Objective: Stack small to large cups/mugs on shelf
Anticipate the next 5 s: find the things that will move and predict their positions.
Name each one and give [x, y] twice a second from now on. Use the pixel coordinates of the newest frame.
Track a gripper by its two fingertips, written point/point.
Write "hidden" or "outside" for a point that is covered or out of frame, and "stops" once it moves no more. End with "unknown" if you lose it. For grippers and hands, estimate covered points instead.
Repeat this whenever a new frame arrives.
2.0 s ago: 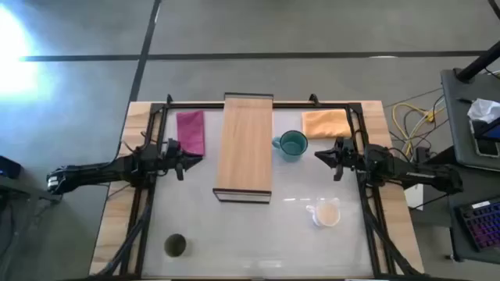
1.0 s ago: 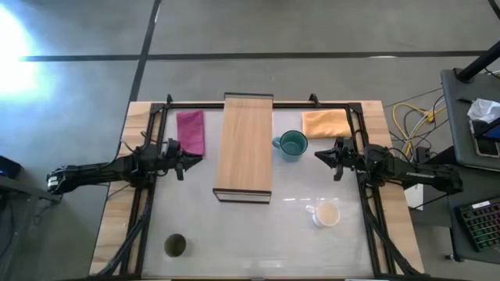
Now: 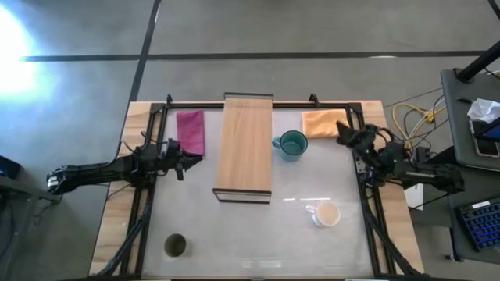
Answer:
white mug: [325, 214] [325, 214] [325, 214] [325, 214] [325, 214] [316, 202] [308, 191] [285, 166] [260, 130] [249, 113] [250, 108]
robot's right gripper: [337, 121]/[337, 121] [356, 92]/[356, 92] [327, 137]/[328, 137] [339, 193]/[345, 190] [328, 207]/[338, 204] [332, 210]/[340, 206] [324, 198]/[324, 198] [297, 153]/[297, 153] [267, 111]/[267, 111] [255, 102]/[255, 102] [258, 99]/[258, 99]

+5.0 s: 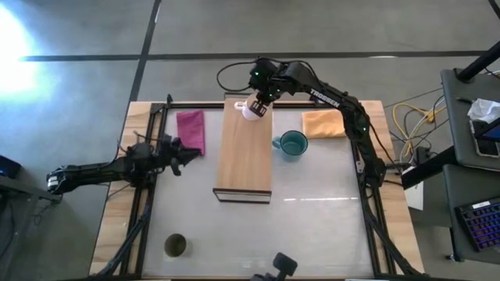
robot's left gripper: [202, 150]/[202, 151] [198, 133]/[198, 135] [226, 116]/[227, 118] [229, 107]/[230, 109] [230, 102]/[231, 104] [231, 105]/[232, 106] [221, 111]/[222, 112] [216, 119]/[217, 120] stops
robot's right gripper: [258, 99]/[258, 99] [256, 99]/[256, 99] [259, 102]/[260, 102] [258, 103]/[258, 103] [254, 102]/[255, 100] [253, 101]/[256, 96] [255, 94]/[259, 89] [272, 106]/[274, 105] [261, 121]/[261, 120] [257, 116]/[257, 116] [254, 118]/[254, 118]

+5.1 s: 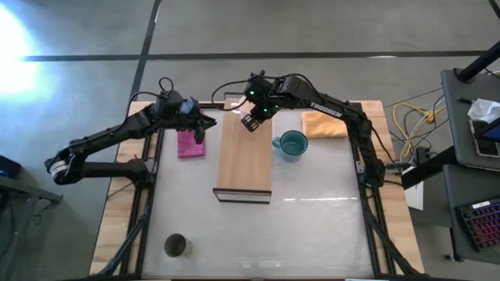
robot's left gripper: [215, 119]/[216, 120] [216, 119]/[216, 121] [219, 126]/[219, 128] [225, 139]/[225, 141] [192, 175]/[191, 182] [175, 202]/[173, 209] [181, 198]/[179, 205] [185, 178]/[184, 185] [183, 166]/[184, 171] [178, 156]/[180, 161] [177, 156]/[178, 161]
robot's right gripper: [254, 117]/[254, 117] [251, 116]/[251, 116] [253, 134]/[253, 134] [259, 143]/[260, 141] [264, 159]/[270, 151] [265, 167]/[272, 159] [284, 162]/[292, 157] [302, 139]/[311, 138] [301, 139]/[308, 137] [300, 143]/[306, 142] [303, 143]/[303, 143]

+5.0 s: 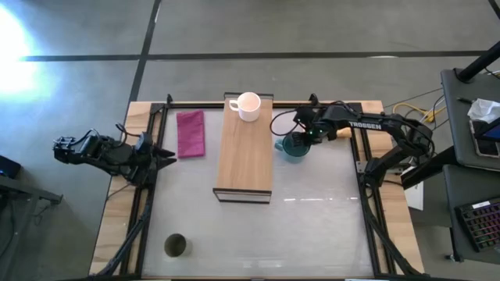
large teal mug: [295, 148] [297, 146] [277, 138] [253, 136] [248, 131] stops
robot's left gripper: [177, 156]/[178, 161] [177, 156]/[178, 161] [177, 156]/[178, 161] [177, 156]/[178, 161] [177, 156]/[178, 161] [177, 156]/[178, 161] [177, 156]/[178, 161] [177, 156]/[178, 160] [177, 155]/[178, 160] [189, 146]/[192, 151] [207, 159]/[208, 164]
robot's right gripper: [303, 143]/[303, 143] [309, 141]/[309, 141] [293, 127]/[293, 127] [261, 129]/[262, 129] [257, 122]/[257, 122] [258, 122]/[258, 122] [254, 122]/[255, 122] [256, 122]/[258, 121] [259, 116]/[263, 114] [269, 119]/[272, 117] [270, 134]/[273, 132]

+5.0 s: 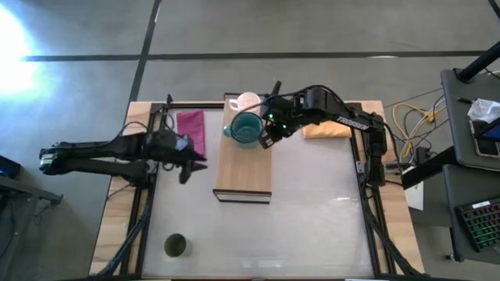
olive grey cup: [178, 245] [178, 245] [178, 245] [178, 245] [178, 245] [178, 245] [178, 245] [183, 236] [201, 194] [227, 169] [232, 167]
robot's left gripper: [207, 159]/[208, 164] [179, 173]/[179, 178] [179, 185]/[174, 190] [168, 220]/[164, 226] [172, 224]/[170, 232] [176, 237]/[175, 244] [179, 236]/[179, 244] [185, 228]/[185, 229] [197, 184]/[197, 184] [225, 158]/[225, 158] [233, 155]/[233, 155]
robot's right gripper: [270, 134]/[273, 132] [269, 150]/[273, 147] [263, 164]/[270, 158] [262, 170]/[269, 165] [263, 171]/[270, 164] [266, 172]/[272, 165] [268, 174]/[273, 167] [274, 180]/[279, 173] [281, 185]/[286, 181] [273, 178]/[274, 177] [256, 175]/[256, 175]

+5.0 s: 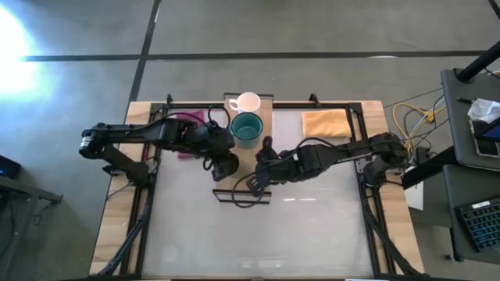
olive grey cup: [232, 167] [233, 166] [238, 167] [238, 167] [238, 168] [240, 167] [241, 165] [243, 163] stops
robot's left gripper: [233, 155]/[233, 155] [235, 155]/[235, 155] [239, 153]/[240, 157] [235, 146]/[237, 151] [217, 160]/[218, 165] [232, 173]/[233, 177] [235, 169]/[236, 173] [234, 166]/[235, 170] [234, 160]/[235, 164] [228, 158]/[230, 162] [225, 155]/[227, 159]
robot's right gripper: [256, 175]/[256, 175] [250, 169]/[250, 169] [251, 168]/[251, 168] [258, 164]/[258, 164] [271, 156]/[271, 156] [266, 158]/[266, 158] [258, 167]/[258, 167] [255, 168]/[255, 168] [255, 166]/[255, 166] stops

